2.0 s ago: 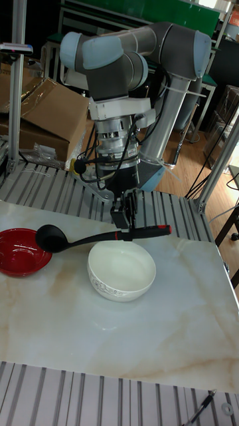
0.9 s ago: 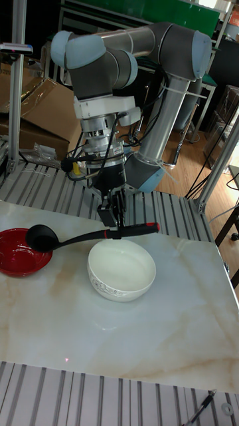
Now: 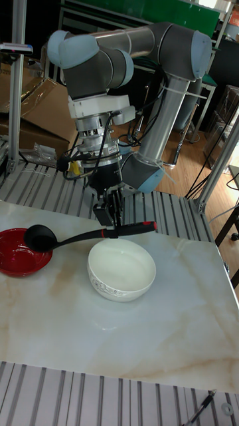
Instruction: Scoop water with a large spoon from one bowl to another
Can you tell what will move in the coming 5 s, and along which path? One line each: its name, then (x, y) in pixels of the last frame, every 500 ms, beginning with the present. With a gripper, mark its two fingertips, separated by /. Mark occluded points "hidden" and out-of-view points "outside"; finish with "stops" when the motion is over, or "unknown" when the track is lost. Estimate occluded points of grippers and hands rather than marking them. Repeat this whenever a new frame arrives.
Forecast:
black ladle with red accents: (90, 237) (85, 236) (80, 235) (76, 233) (73, 231) (72, 229) (72, 226) (73, 224) (71, 223) (69, 222) (67, 222)
black two-finger gripper: (114, 237)/(116, 233) (108, 237)/(111, 232) (103, 236)/(106, 232) (98, 236)/(101, 232) (94, 236)/(98, 232) (93, 235)/(97, 231) (93, 233)/(97, 229) (94, 231)/(97, 227) (92, 231)/(96, 226) (90, 230)/(94, 226) (89, 231)/(93, 227)

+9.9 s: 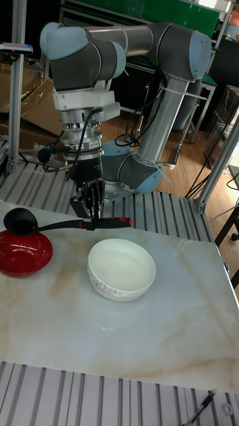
black ladle with red accents: (68, 222) (68, 222) (68, 222) (68, 224) (68, 226) (68, 228) (66, 230) (63, 233) (64, 236) (66, 241) (66, 242)
black two-finger gripper: (90, 229)/(94, 225) (90, 229)/(94, 225) (90, 229)/(94, 225) (90, 231)/(94, 227) (90, 232)/(94, 228) (90, 234)/(94, 230) (89, 237)/(92, 232) (86, 240)/(90, 236) (88, 243)/(91, 238) (90, 246)/(93, 241) (91, 247)/(94, 242)

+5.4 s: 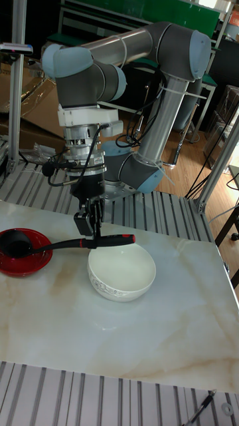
black ladle with red accents: (66, 244) (69, 246) (70, 248) (70, 248) (70, 249) (69, 252) (68, 254) (65, 253) (61, 252) (57, 255) (56, 255)
black two-finger gripper: (92, 248)/(95, 243) (94, 250)/(97, 245) (95, 251)/(98, 247) (94, 251)/(97, 247) (94, 253)/(97, 248) (93, 256)/(96, 251) (92, 257)/(95, 253) (88, 257)/(91, 252) (84, 256)/(87, 252) (83, 255)/(89, 249) (77, 247)/(82, 243)

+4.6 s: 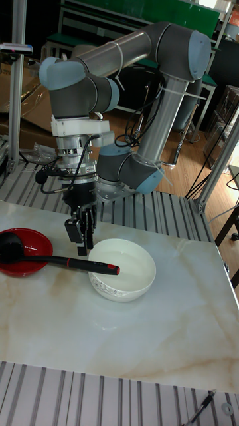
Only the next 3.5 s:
black two-finger gripper: (83, 255)/(90, 248) (75, 246)/(80, 242) (67, 237)/(71, 235) (60, 230)/(64, 229) (54, 223)/(57, 223) (47, 217)/(51, 217) (55, 218)/(58, 219) (62, 220)/(65, 220)

